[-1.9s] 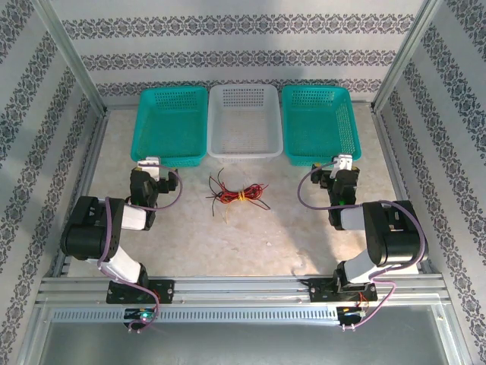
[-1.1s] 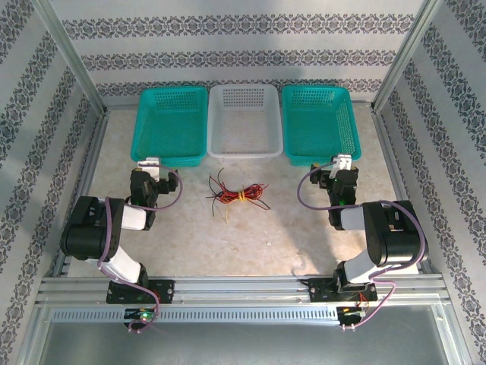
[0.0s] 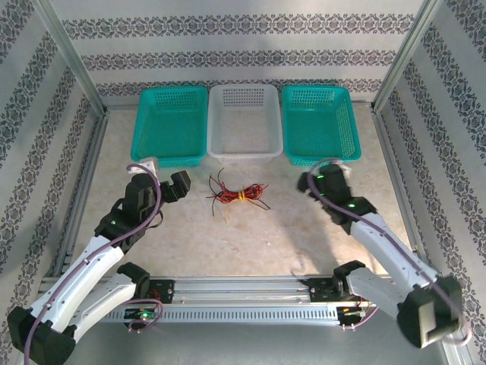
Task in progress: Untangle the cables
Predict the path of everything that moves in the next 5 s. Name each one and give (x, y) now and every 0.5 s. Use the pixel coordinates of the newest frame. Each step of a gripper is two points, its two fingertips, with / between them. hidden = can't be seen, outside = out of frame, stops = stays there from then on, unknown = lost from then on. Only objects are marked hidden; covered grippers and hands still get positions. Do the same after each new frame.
tangled bundle of red, black and yellow cables: (238, 195) (238, 195) (236, 195) (235, 181) (234, 167) (234, 157) (232, 157) (229, 156) (235, 164) (236, 167) (235, 161)
yellow cable: (240, 198) (240, 198) (239, 197) (236, 184) (232, 172) (231, 163) (229, 163) (228, 160) (234, 166) (235, 168) (234, 163)
red cable: (240, 194) (240, 194) (238, 194) (238, 180) (237, 166) (237, 157) (235, 156) (233, 156) (240, 167) (241, 170) (239, 164)
robot's left gripper: (159, 180)/(183, 174) (171, 186)/(190, 177) (179, 193)/(194, 184) (187, 194)/(205, 181) (210, 175)/(221, 162) (215, 172)/(223, 156) (219, 169)/(223, 155) (221, 158)/(222, 157) (226, 161)/(228, 162) (228, 162)/(229, 164) (228, 164)/(229, 166)
robot's right gripper: (306, 178)/(331, 190) (251, 187)/(266, 191) (251, 190)/(258, 193) (249, 178)/(250, 178) (251, 158)/(252, 158) (250, 155)/(251, 155) (246, 156)/(247, 156) (246, 159)/(255, 159) (258, 137)/(271, 136) (243, 157)/(248, 156) (249, 154)/(252, 154)

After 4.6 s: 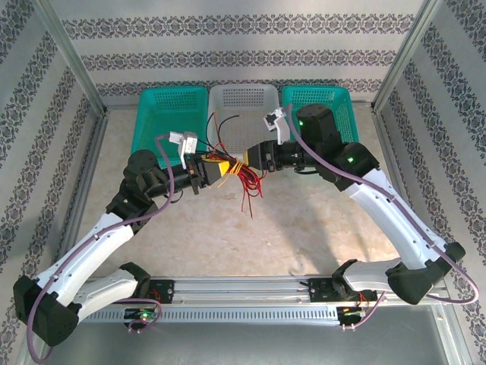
tangled bundle of red, black and yellow cables: (236, 167) (235, 159) (233, 152) (228, 145) (213, 141) (205, 144) (216, 155) (224, 154) (207, 137) (197, 137) (206, 144)
yellow cable: (235, 168) (233, 161) (232, 154) (228, 148) (216, 146) (209, 147) (218, 151) (226, 151) (212, 147) (206, 150) (214, 147)
red cable: (241, 170) (239, 163) (237, 155) (233, 148) (218, 142) (210, 146) (221, 157) (229, 156) (212, 138) (202, 137) (211, 145)
robot's left gripper: (227, 161)/(228, 163) (228, 164)/(229, 166) (231, 163)/(231, 164) (218, 138)/(219, 139) (198, 136)/(199, 137) (185, 141)/(187, 142) (209, 158)/(210, 160) (215, 154)/(215, 155) (195, 136)/(196, 137) (181, 139)/(184, 139) (209, 155)/(211, 156)
robot's right gripper: (244, 156)/(250, 156) (249, 155)/(251, 154) (247, 149)/(247, 149) (240, 147)/(240, 147) (227, 173)/(227, 173) (225, 160)/(225, 160) (248, 107)/(249, 107) (245, 122)/(245, 122) (222, 176)/(222, 176) (244, 168)/(245, 168) (257, 109)/(257, 109)

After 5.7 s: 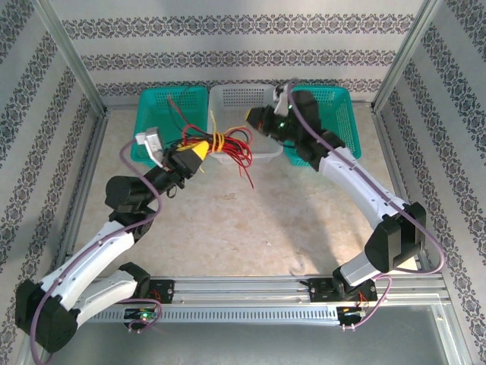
tangled bundle of red, black and yellow cables: (218, 143) (185, 125) (152, 127) (196, 176) (224, 203) (228, 208) stops
yellow cable: (219, 138) (220, 139) (300, 163) (333, 141) (321, 131) (293, 135) (249, 141) (235, 133) (234, 131) (223, 129) (206, 127)
red cable: (223, 145) (190, 126) (156, 127) (200, 176) (227, 202) (230, 205) stops
robot's left gripper: (206, 141)/(206, 143) (175, 126)/(177, 126) (143, 134)/(145, 133) (187, 175)/(189, 174) (214, 199)/(231, 196) (176, 178)/(204, 179) (221, 144)/(241, 168) (232, 148)/(239, 157) (224, 144)/(231, 150) (227, 146)/(227, 146) (183, 104)/(183, 104)
robot's right gripper: (246, 115)/(246, 116) (269, 160)/(269, 160) (368, 165)/(368, 165) (384, 124)/(384, 124) (378, 106)/(379, 107) (343, 106)/(343, 106) (282, 109)/(283, 110) (274, 96)/(274, 96) (272, 94)/(272, 94) (273, 94)/(273, 94) (297, 133)/(318, 144)

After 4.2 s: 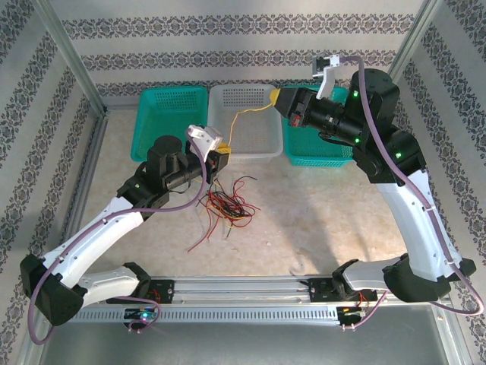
tangled bundle of red, black and yellow cables: (228, 208) (228, 208) (228, 208) (228, 208) (228, 208) (228, 208) (228, 206) (227, 201) (226, 196) (232, 196) (242, 199)
yellow cable: (234, 131) (216, 129) (198, 126) (181, 124) stops
red cable: (230, 205) (230, 205) (230, 205) (230, 205) (230, 205) (230, 205) (233, 199) (241, 185) (248, 171) (257, 162) (267, 157)
robot's left gripper: (226, 147)/(230, 150) (217, 139)/(217, 139) (168, 98)/(168, 98) (156, 116)/(175, 114) (143, 115)/(158, 110) (185, 200)/(195, 195) (195, 197)/(206, 189) (201, 199)/(212, 192) (210, 203)/(215, 199) (216, 205)/(217, 204) (216, 202)/(219, 200)
robot's right gripper: (272, 94)/(272, 94) (280, 95)/(295, 100) (295, 157)/(315, 168) (287, 168)/(307, 177) (267, 172)/(297, 177) (239, 183)/(253, 184) (229, 190)/(238, 189) (236, 189)/(236, 189) (247, 162)/(247, 162) (283, 119)/(283, 118) (302, 107)/(302, 107)

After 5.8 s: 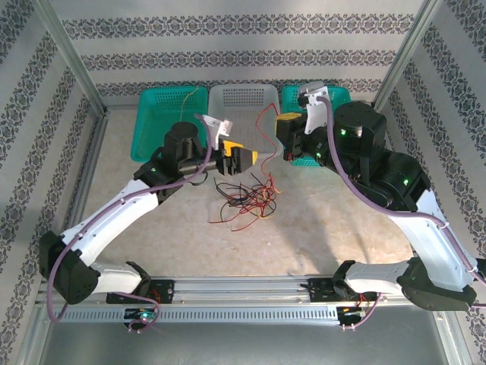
tangled bundle of red, black and yellow cables: (248, 201) (247, 200) (247, 199) (246, 198) (244, 198) (240, 198) (245, 207) (247, 207) (249, 208) stops
red cable: (267, 155) (267, 163) (267, 170) (263, 173) (259, 168) (257, 156) (262, 154) (268, 148) (274, 142) (265, 131) (240, 101)
robot's left gripper: (243, 148)/(256, 154) (259, 156)/(266, 162) (264, 157)/(264, 157) (254, 145)/(254, 145) (253, 143)/(253, 143) (243, 132)/(243, 132) (241, 129)/(241, 129) (244, 128)/(244, 128) (247, 117)/(247, 117) (237, 112)/(237, 112) (209, 77)/(209, 77)
robot's right gripper: (276, 119)/(277, 119) (278, 119)/(278, 119) (282, 118)/(289, 116) (268, 169)/(283, 174) (256, 169)/(271, 173) (286, 203)/(299, 209) (275, 187)/(291, 187) (257, 171)/(278, 170) (280, 177)/(286, 178) (285, 188)/(296, 191) (304, 187)/(322, 192)

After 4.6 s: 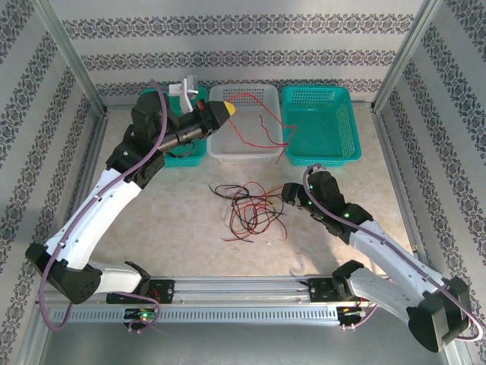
red cable: (263, 129) (235, 94) (243, 114) (248, 120) stops
robot's left gripper: (233, 108)/(233, 108) (209, 77)/(209, 77) (220, 101)/(228, 92) (208, 107)/(220, 99) (210, 178)/(219, 177) (203, 194)/(213, 193) (213, 196)/(220, 193) (210, 196)/(214, 193) (187, 198)/(191, 195) (188, 199)/(193, 195) (220, 173)/(226, 171)
robot's right gripper: (286, 188)/(301, 192) (305, 190)/(323, 195) (302, 187)/(321, 192) (286, 185)/(305, 189) (262, 186)/(278, 188) (270, 173)/(285, 174) (258, 192)/(274, 190) (237, 208)/(250, 205) (219, 196)/(227, 191) (233, 193)/(233, 192) (241, 154)/(241, 154)

